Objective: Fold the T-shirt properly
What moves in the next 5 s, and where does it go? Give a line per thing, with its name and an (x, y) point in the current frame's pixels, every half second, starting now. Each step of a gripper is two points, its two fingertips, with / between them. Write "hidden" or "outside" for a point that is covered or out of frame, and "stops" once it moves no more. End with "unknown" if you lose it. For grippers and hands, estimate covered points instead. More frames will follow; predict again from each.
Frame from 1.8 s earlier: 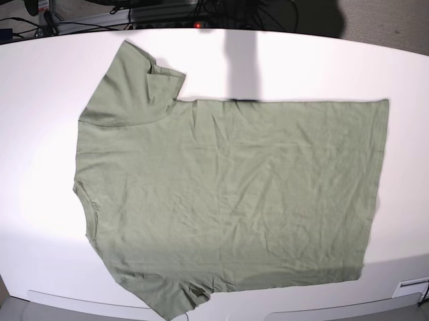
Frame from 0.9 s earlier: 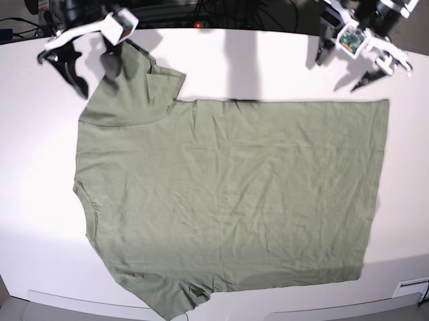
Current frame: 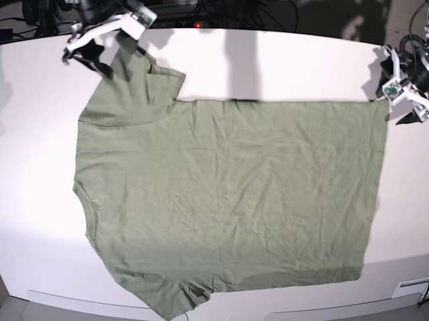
robot's left gripper: (395, 120)/(379, 96) (366, 111)/(357, 88) (390, 104)/(383, 83) (384, 103)/(378, 81) (364, 111)/(356, 88) (389, 113)/(381, 92) (359, 117)/(349, 97) (370, 117)/(361, 97) (369, 100)/(369, 99) stops
robot's right gripper: (133, 47)/(114, 72) (141, 61)/(120, 85) (141, 61)/(120, 85) (141, 61)/(120, 85) (142, 61)/(120, 85) (141, 61)/(120, 85) (141, 61)/(120, 85) (141, 61)/(120, 85) (140, 60)/(119, 84) (145, 41)/(124, 66) (149, 32)/(130, 55)

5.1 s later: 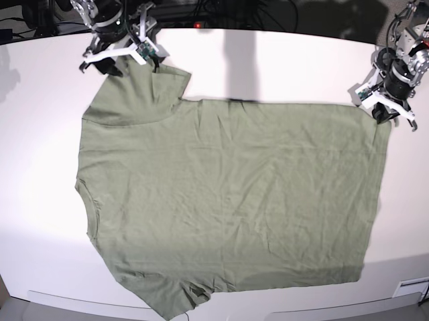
green T-shirt: (221, 187) (221, 188) (225, 186) (227, 186) (227, 191) (227, 199) (231, 211) (230, 216) (230, 220) stops
robot's left gripper: (370, 100)/(370, 99) (370, 100)/(370, 99) (373, 100)/(373, 100) (379, 98)/(379, 98) (378, 109)/(378, 108) (373, 151)/(373, 151) (362, 175)/(361, 174) (362, 198)/(362, 198) (369, 200)/(368, 200) (370, 197)/(370, 197) (366, 201)/(365, 201)
robot's right gripper: (142, 36)/(125, 59) (130, 42)/(128, 45) (128, 59)/(127, 60) (133, 95)/(133, 95) (145, 136)/(144, 137) (143, 176)/(142, 177) (130, 211)/(130, 212) (124, 227)/(124, 227) (124, 238)/(123, 238) (142, 239)/(141, 239) (141, 237)/(141, 237)

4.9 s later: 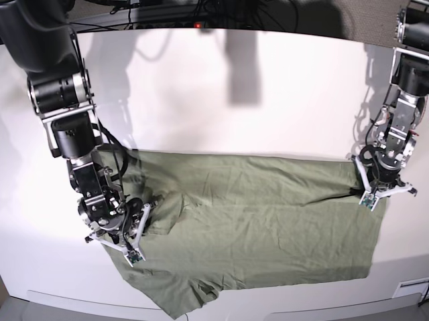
robot's left gripper: (369, 199)/(368, 199) (363, 205)/(362, 205) (362, 205)/(361, 205) (366, 219)/(356, 212) (377, 219)/(365, 216) (365, 191)/(353, 187) (376, 195)/(364, 193) (361, 204)/(349, 202) (350, 203)/(337, 200) (352, 223)/(340, 220) (368, 193)/(356, 189)
robot's right gripper: (140, 233)/(140, 234) (146, 245)/(144, 246) (157, 251)/(135, 263) (156, 248)/(133, 260) (155, 244)/(133, 256) (154, 236)/(132, 248) (172, 230)/(150, 243) (172, 226)/(150, 239) stops

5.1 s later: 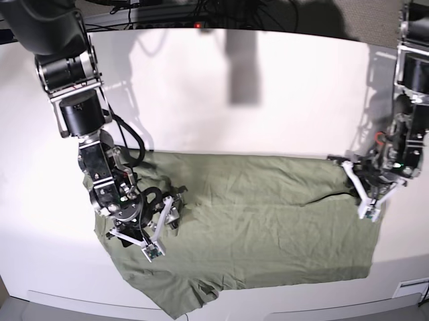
robot's left gripper: (358, 189)/(346, 185) (350, 199)/(339, 196) (343, 217)/(335, 214) (374, 217)/(366, 215) (347, 191)/(340, 189) (353, 212)/(345, 211) (360, 229)/(353, 228) (370, 237)/(364, 236) (354, 199)/(348, 198) (357, 211)/(351, 210) (362, 238)/(359, 237)
robot's right gripper: (178, 227)/(155, 240) (178, 225)/(156, 238) (177, 224)/(155, 236) (177, 224)/(155, 237) (180, 223)/(158, 236) (180, 224)/(158, 237) (179, 215)/(158, 227) (178, 203)/(157, 215) (170, 215)/(147, 225) (170, 212)/(147, 222) (169, 208)/(146, 218)

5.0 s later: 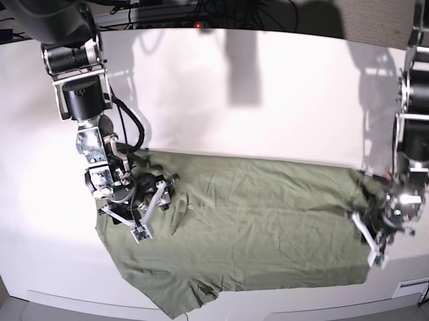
green T-shirt: (231, 223) (231, 223) (230, 223) (228, 215) (225, 197) (224, 174) (227, 152) (222, 142) (216, 137) (213, 133) (211, 130)
robot's left gripper: (362, 238)/(359, 237) (362, 254)/(359, 254) (351, 200)/(348, 199) (347, 177)/(345, 176) (336, 148)/(334, 147) (349, 103)/(346, 103) (341, 83)/(338, 82) (336, 70)/(333, 70) (336, 69)/(333, 68) (334, 61)/(331, 60) (333, 58)/(330, 57)
robot's right gripper: (169, 208)/(146, 218) (169, 232)/(145, 240) (153, 194)/(130, 199) (160, 170)/(137, 177) (144, 135)/(122, 145) (145, 112)/(122, 123) (151, 80)/(128, 92) (136, 67)/(113, 78) (121, 59)/(98, 69) (115, 59)/(92, 68) (113, 55)/(89, 65)

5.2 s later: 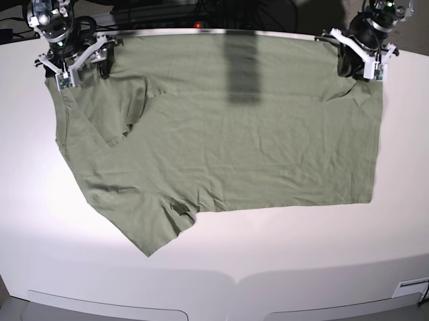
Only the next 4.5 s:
robot's left gripper: (333, 58)/(330, 57) (332, 59)/(329, 58) (329, 58)/(326, 57) (335, 70)/(332, 69) (339, 78)/(336, 77) (340, 103)/(337, 101) (351, 107)/(339, 102) (357, 123)/(326, 108) (359, 154)/(326, 139) (373, 226)/(337, 213)
robot's right gripper: (112, 56)/(88, 66) (110, 59)/(86, 70) (108, 68)/(84, 79) (108, 66)/(84, 77) (107, 82)/(82, 93) (109, 107)/(82, 120) (110, 110)/(83, 123) (113, 110)/(83, 124) (129, 151)/(96, 160) (127, 224)/(91, 229)

